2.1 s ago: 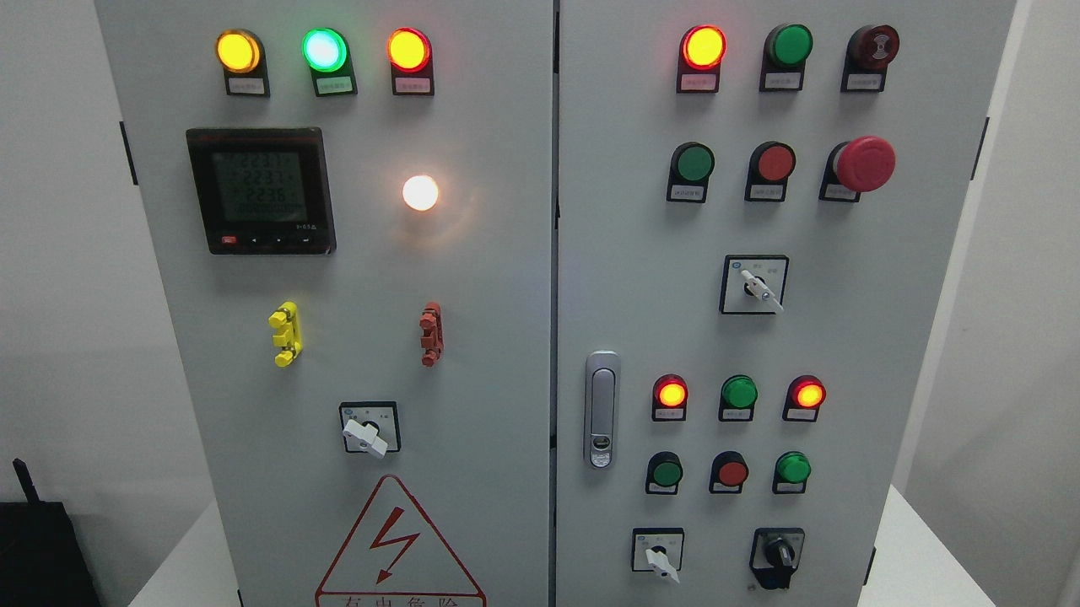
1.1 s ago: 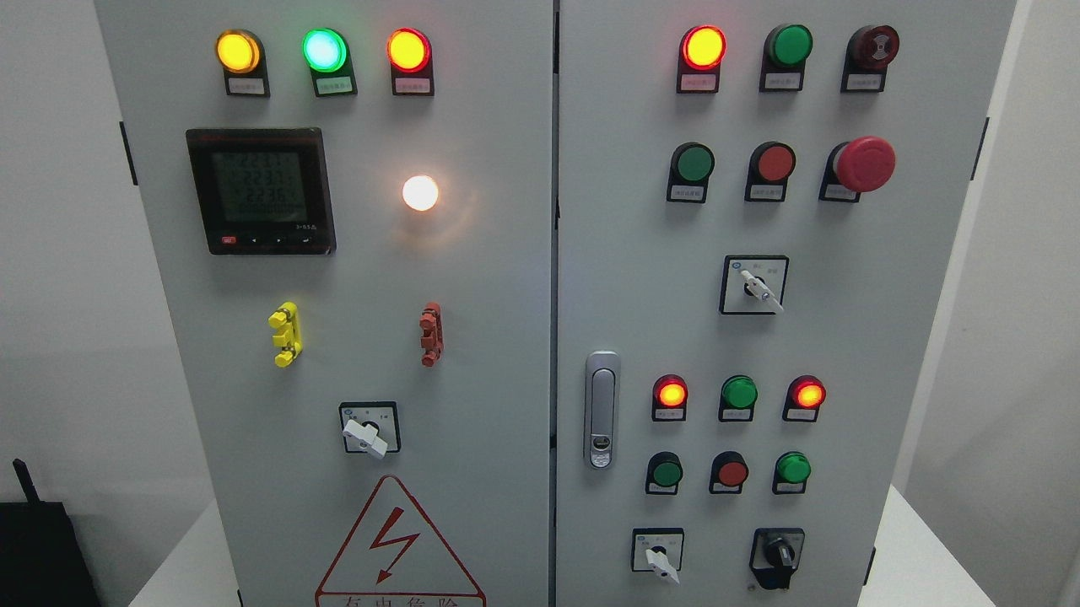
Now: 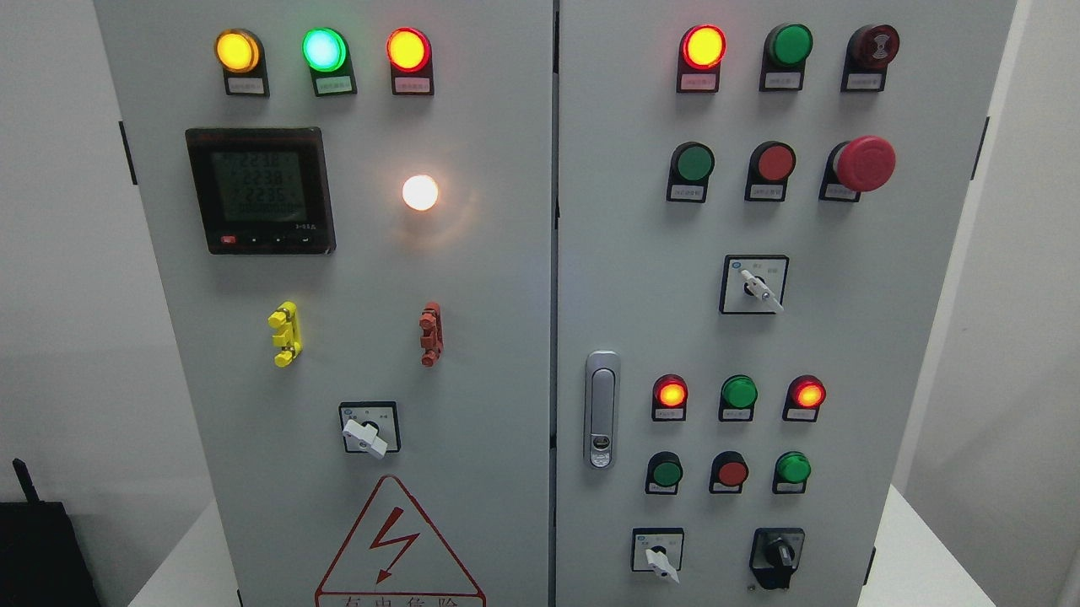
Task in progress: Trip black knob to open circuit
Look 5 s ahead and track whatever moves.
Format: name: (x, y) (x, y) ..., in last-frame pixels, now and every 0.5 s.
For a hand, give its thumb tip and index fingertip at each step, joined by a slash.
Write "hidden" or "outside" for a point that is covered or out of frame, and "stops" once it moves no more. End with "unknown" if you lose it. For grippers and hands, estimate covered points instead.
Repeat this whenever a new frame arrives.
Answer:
robot hand: outside outside (813, 605)/(810, 593) (812, 605)/(808, 583) (806, 605)/(803, 580) (797, 605)/(794, 582) (792, 605)/(788, 582) (785, 605)/(781, 583) (780, 605)/(776, 582) stops

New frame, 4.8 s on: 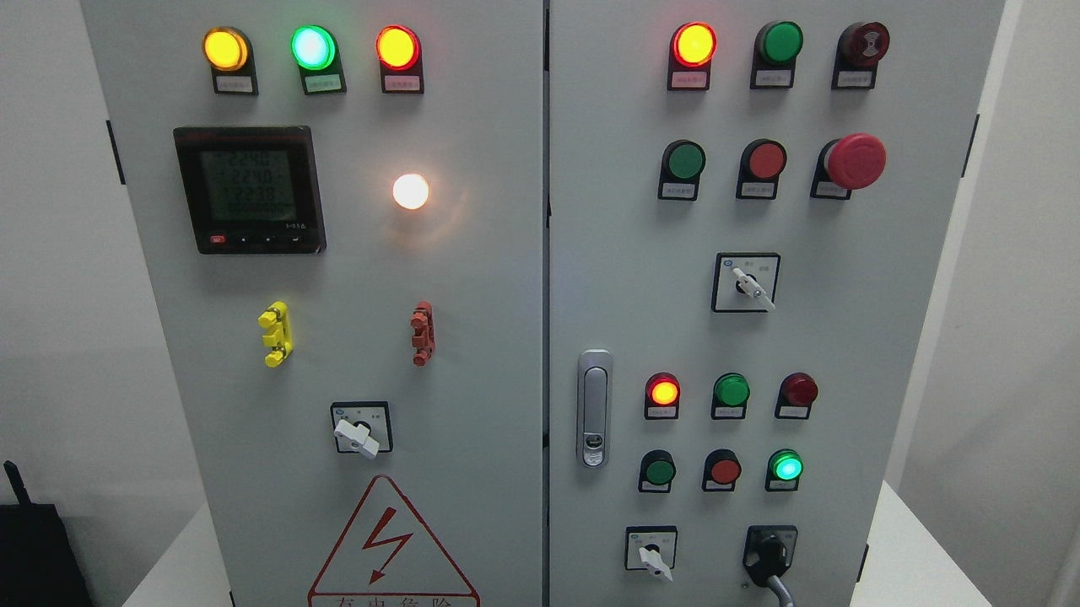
robot hand: (775, 605)/(771, 580) (775, 605)/(771, 580) (775, 605)/(771, 580) (777, 605)/(774, 581) (780, 605)/(777, 582) (784, 605)/(781, 583) (790, 605)/(787, 582) (797, 605)/(793, 582) (807, 605)/(804, 580) outside outside

